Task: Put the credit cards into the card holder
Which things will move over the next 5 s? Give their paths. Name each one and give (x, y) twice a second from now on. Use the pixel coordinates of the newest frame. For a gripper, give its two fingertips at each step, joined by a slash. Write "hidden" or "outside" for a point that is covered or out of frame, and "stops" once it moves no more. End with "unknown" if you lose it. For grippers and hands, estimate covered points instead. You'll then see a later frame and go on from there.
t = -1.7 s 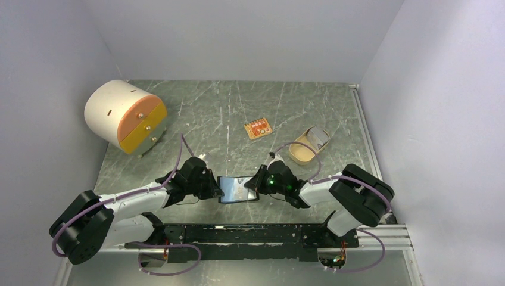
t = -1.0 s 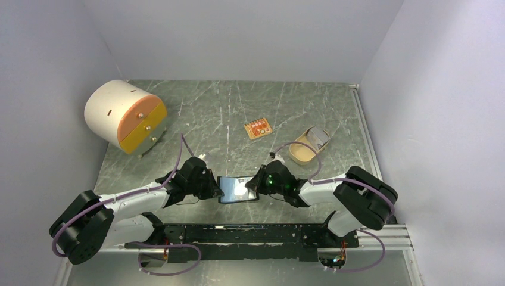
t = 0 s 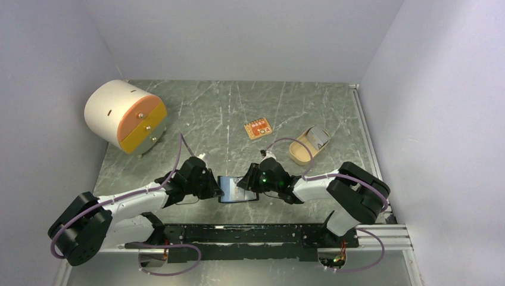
robot's right gripper: (238, 184)/(243, 185) (233, 187)/(240, 188) (231, 187)/(238, 188) (229, 187)/(235, 189) stops

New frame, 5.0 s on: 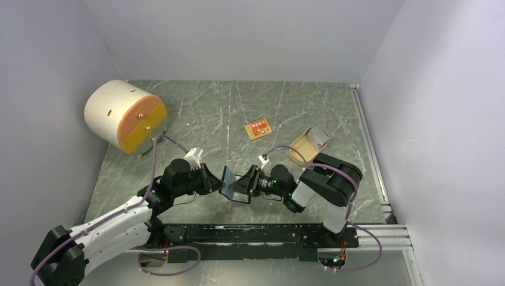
robot's right gripper: (229, 186)/(233, 188) (230, 184)/(236, 186) (229, 183)/(236, 185) (234, 178)/(242, 180) (244, 166)/(256, 166) (284, 129)/(299, 128) (309, 139)/(323, 135) (314, 140)/(327, 134) (316, 138)/(327, 132) (318, 136)/(324, 133) (318, 136)/(322, 134)

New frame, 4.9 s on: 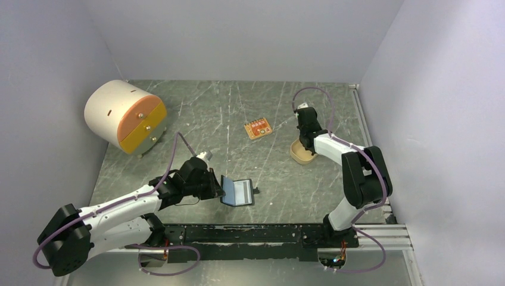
silver credit card: hidden hidden hidden (274, 146) (252, 174) (249, 180) (247, 185) (249, 183) (248, 186) stops
robot's right gripper: (318, 136)/(322, 134) (314, 136)/(315, 135) (307, 132)/(307, 132) (278, 147)/(278, 147) (255, 176)/(255, 176) (252, 180)/(252, 180) (249, 186)/(249, 186) (252, 184)/(252, 184) (252, 187)/(253, 187) (252, 189)/(252, 189) (250, 190)/(250, 191)

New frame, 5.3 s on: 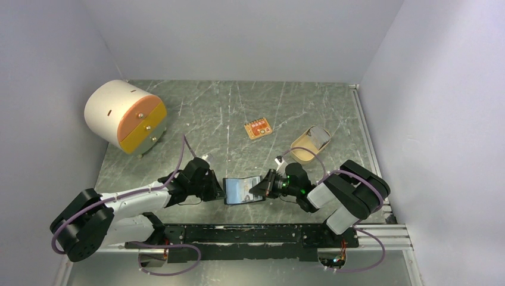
robot's right gripper: (250, 191)/(250, 191) (252, 192)/(252, 192) (250, 194)/(250, 194) (245, 190)/(248, 191) (243, 189)/(247, 190) (242, 188)/(246, 190) (241, 187)/(246, 189) (236, 187)/(241, 189) (232, 190)/(237, 192) (234, 189)/(241, 191) (233, 184)/(238, 185)

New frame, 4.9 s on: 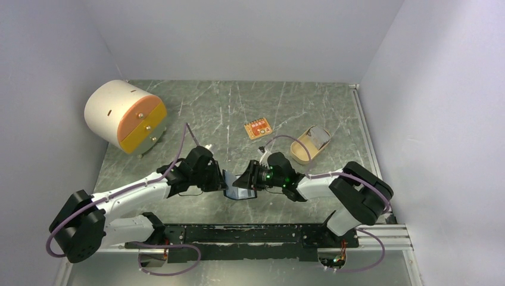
robot's left gripper: (226, 187)/(228, 187) (230, 184)/(230, 184) (230, 184)/(230, 184) (230, 183)/(231, 183) (231, 183)/(233, 183) (233, 182)/(233, 182) (233, 183)/(233, 183) stops
robot's right gripper: (233, 184)/(238, 185) (235, 185)/(238, 185) (238, 184)/(243, 184) (238, 183)/(242, 184) (238, 183)/(242, 183) (237, 182)/(243, 183) (237, 179)/(244, 180) (236, 179)/(244, 180) (237, 179)/(246, 180) (238, 178)/(246, 178) (242, 179)/(251, 179)

